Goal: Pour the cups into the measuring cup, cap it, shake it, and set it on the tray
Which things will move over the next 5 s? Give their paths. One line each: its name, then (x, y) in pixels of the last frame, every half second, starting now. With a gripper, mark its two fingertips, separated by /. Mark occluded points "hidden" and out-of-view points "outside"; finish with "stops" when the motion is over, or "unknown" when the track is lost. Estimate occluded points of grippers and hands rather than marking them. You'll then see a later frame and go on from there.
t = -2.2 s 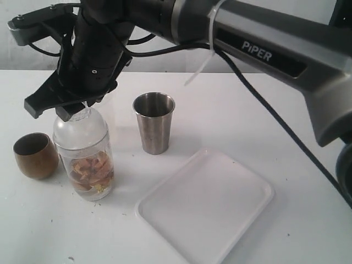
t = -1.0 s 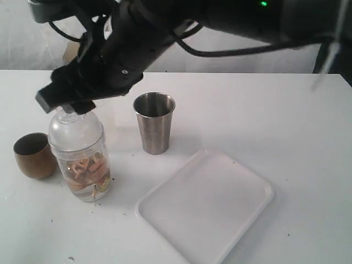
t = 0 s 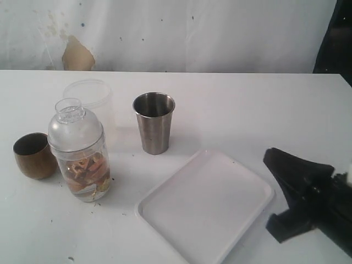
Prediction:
clear shaker measuring cup: (82, 167) (82, 167) (82, 166) (81, 164) (81, 162) (82, 161) (83, 159) (66, 136) (73, 137) (86, 145) (51, 106)
clear domed shaker lid: (76, 128) (76, 128) (76, 128) (75, 126) (75, 124) (76, 122) (75, 118) (54, 91) (62, 90) (79, 96) (48, 50)
robot's left gripper: outside (18, 171)/(50, 184) (36, 162)/(75, 178) (63, 160)/(97, 175) (70, 146)/(103, 162) (77, 134)/(109, 153) (78, 132)/(108, 145) (85, 103)/(115, 132) (58, 101)/(95, 113) (81, 104)/(115, 130) (47, 93)/(87, 101)
robot's right gripper: (268, 153)/(268, 153) (292, 162)/(292, 162) (291, 164)/(291, 164) stops

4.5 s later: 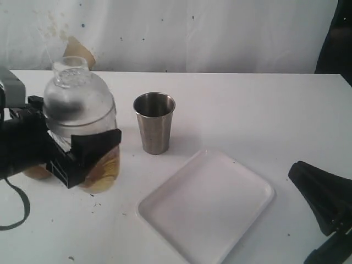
clear shaker measuring cup: (86, 145) (51, 106) (21, 74) (11, 73) (2, 70) (1, 65) (0, 57) (0, 45) (0, 34) (4, 28) (10, 21)
clear domed shaker lid: (79, 96) (48, 50) (25, 19) (36, 47) (44, 68) (43, 64) (42, 61) (42, 58) (42, 56) (49, 51) (58, 46)
robot's left gripper: (81, 104)/(115, 130) (47, 93)/(87, 101) (5, 33)/(54, 54) (8, 40)/(34, 82) (16, 50)/(26, 93) (15, 41)/(20, 85) (12, 33)/(13, 78) (26, 32)/(20, 76) (24, 25)/(9, 67) (25, 26)/(8, 67) (39, 18)/(22, 59)

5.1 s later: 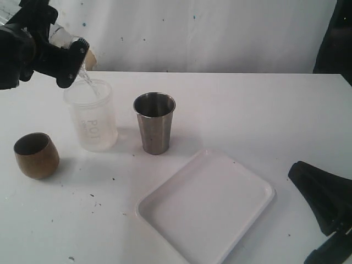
clear shaker measuring cup: (11, 19) (12, 16) (14, 12) (14, 12) (12, 18) (20, 44) (24, 67) (49, 87) (97, 123) (152, 158) (188, 166)
clear domed shaker lid: (59, 45) (57, 45) (55, 45) (55, 45) (58, 39) (53, 35) (26, 21) (27, 26) (70, 65) (145, 111) (188, 127)
robot's left gripper: (45, 12)/(28, 53) (48, 11)/(22, 47) (48, 11)/(18, 44) (49, 12)/(18, 44) (47, 10)/(20, 45) (17, 13)/(37, 59) (25, 44)/(70, 58) (21, 44)/(55, 41) (93, 77)/(122, 108) (166, 134)/(191, 174) (194, 130)/(218, 165)

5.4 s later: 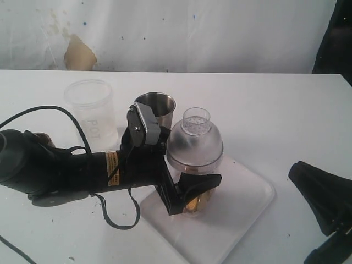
clear shaker measuring cup: (194, 178) (199, 188) stops
clear domed shaker lid: (195, 140) (201, 150) stops
robot's left gripper: (200, 143)/(221, 178) (204, 145)/(226, 191) (187, 162)/(206, 211) (143, 163)/(168, 206) (86, 162)/(87, 163) outside outside outside outside outside outside

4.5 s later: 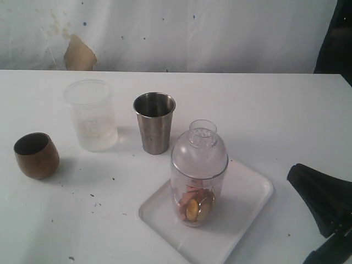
robot's right gripper: (289, 169)/(289, 169) (289, 169)/(289, 169) (289, 169)/(289, 169) (289, 169)/(289, 169) (289, 169)/(289, 169) (327, 150)/(327, 150) outside outside stops

